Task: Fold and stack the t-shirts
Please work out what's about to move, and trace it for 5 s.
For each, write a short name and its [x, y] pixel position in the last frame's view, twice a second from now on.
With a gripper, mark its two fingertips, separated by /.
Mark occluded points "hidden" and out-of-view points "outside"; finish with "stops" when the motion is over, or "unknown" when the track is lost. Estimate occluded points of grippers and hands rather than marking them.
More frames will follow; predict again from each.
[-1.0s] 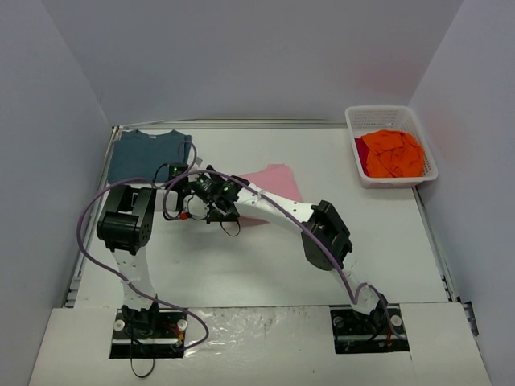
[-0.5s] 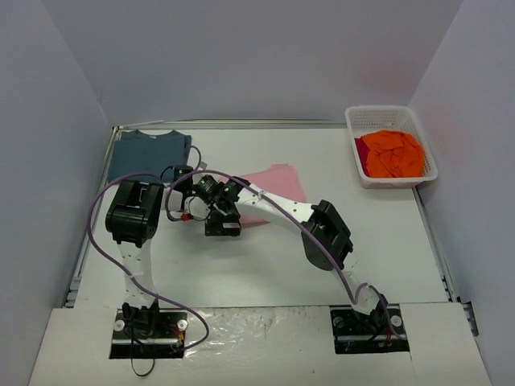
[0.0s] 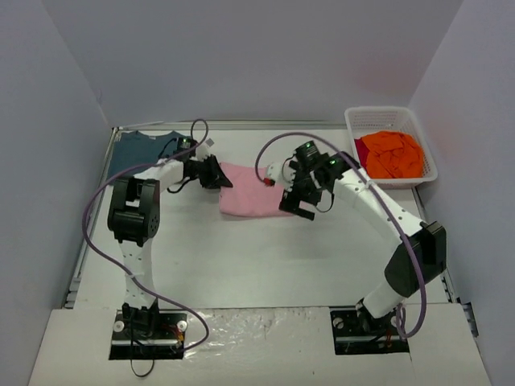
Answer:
pink t-shirt: [257, 191] [219, 162] [196, 159] [183, 155] [179, 149] [175, 147] [168, 146] [163, 149] [159, 152] [149, 157] [144, 160]
robot's left gripper: [232, 185]/[232, 185] [202, 150]/[202, 150] [169, 145]/[169, 145] [168, 137]/[168, 138] [162, 127]/[163, 127] [158, 126]/[158, 126] [148, 123]/[149, 123] [139, 130]/[139, 130] [130, 129]/[131, 129] [124, 145]/[135, 150] [107, 125]/[124, 132]
robot's right gripper: [299, 216]/[305, 189] [304, 230]/[309, 206] [301, 238]/[305, 216] [301, 242]/[305, 222] [301, 244]/[305, 225] stops

